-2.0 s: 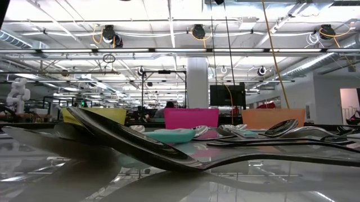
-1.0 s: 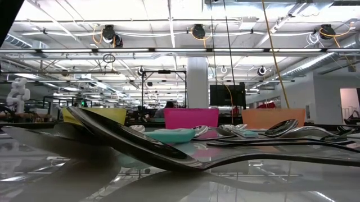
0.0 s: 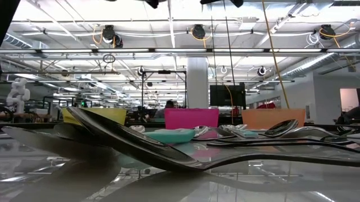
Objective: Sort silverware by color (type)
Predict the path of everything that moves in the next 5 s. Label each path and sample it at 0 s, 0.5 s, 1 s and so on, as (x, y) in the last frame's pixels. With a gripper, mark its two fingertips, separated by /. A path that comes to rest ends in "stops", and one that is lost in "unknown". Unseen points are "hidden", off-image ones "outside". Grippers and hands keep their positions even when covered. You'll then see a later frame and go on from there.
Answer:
teal-handled utensil: hidden hidden (132, 62) (128, 70) (124, 80) (119, 90) (111, 101) (111, 105) (113, 106) (112, 107) (109, 107)
robot's left gripper: (156, 9)/(157, 7) (145, 31)/(147, 30) (142, 63)/(144, 62) (135, 91)/(136, 90) (124, 91)/(123, 90) (124, 92)/(121, 91) (106, 106)/(103, 105) (114, 110)/(111, 110) (111, 111)/(108, 111) (113, 111)/(109, 110) (111, 115)/(107, 114)
robot's right gripper: outside/(202, 4) (205, 0)/(209, 9) (226, 0)/(228, 7) (229, 6)/(234, 11) stops

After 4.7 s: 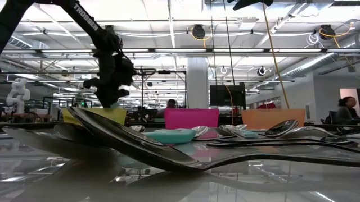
teal-handled utensil: (112, 107) (107, 108) (107, 108) (103, 110) (103, 110) (103, 110) (103, 110) (103, 110) (103, 110) (101, 110) (98, 110)
robot's left gripper: (113, 113)/(109, 112) (106, 114)/(102, 113) (116, 106)/(111, 104) (130, 85)/(126, 83) (121, 82)/(121, 80) (105, 97)/(105, 97) (111, 104)/(111, 104) (109, 104)/(109, 104) (105, 104)/(105, 104) (105, 109)/(105, 109) (106, 110)/(106, 110)

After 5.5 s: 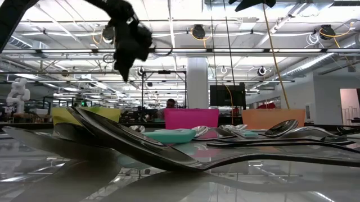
robot's left gripper: (127, 80)/(127, 80) (140, 58)/(140, 58) (144, 42)/(151, 34) (152, 33)/(164, 23) (145, 61)/(159, 50) (150, 85)/(174, 73) (131, 112)/(151, 107) (142, 119)/(163, 115) (136, 128)/(157, 126) (137, 126)/(156, 126) (142, 140)/(157, 143)
robot's right gripper: (231, 6)/(237, 13) (252, 24)/(259, 29) (275, 25)/(278, 30) (282, 11)/(282, 19) (289, 11)/(290, 21) (277, 1)/(282, 14) outside/(266, 7) outside/(266, 7) stops

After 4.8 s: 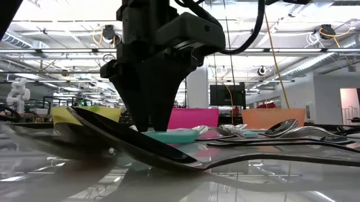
teal-handled utensil: (178, 132) (181, 133) (183, 134) (179, 119) (186, 71) (190, 27) (186, 1) hidden hidden hidden hidden
teal-handled utensil: (159, 137) (162, 138) (165, 139) stops
silver metal spoon: (93, 137) (87, 139) (80, 141) (77, 139) stops
robot's left gripper: (142, 128)/(157, 129) (143, 143)/(158, 146) (150, 144)/(156, 145) (161, 108)/(165, 108) (182, 47)/(187, 45) (186, 34)/(191, 31) outside outside outside outside outside
robot's right gripper: outside/(266, 6) outside/(266, 6) outside/(266, 6) outside/(266, 6) outside/(267, 1) outside outside outside outside outside outside

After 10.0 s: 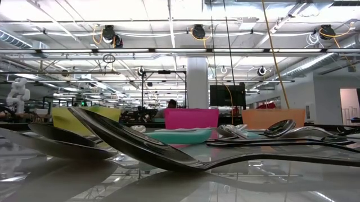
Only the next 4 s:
teal-handled utensil: hidden (127, 13) (117, 49) (107, 74) (94, 92) (91, 100) (91, 101) (91, 101) (89, 104)
robot's left gripper: outside (133, 12)/(134, 10) (118, 55)/(119, 53) (107, 76)/(109, 74) (95, 95)/(97, 93) (89, 103)/(91, 101) (89, 104)/(92, 101) (89, 105)/(96, 98) (93, 101)/(100, 92)

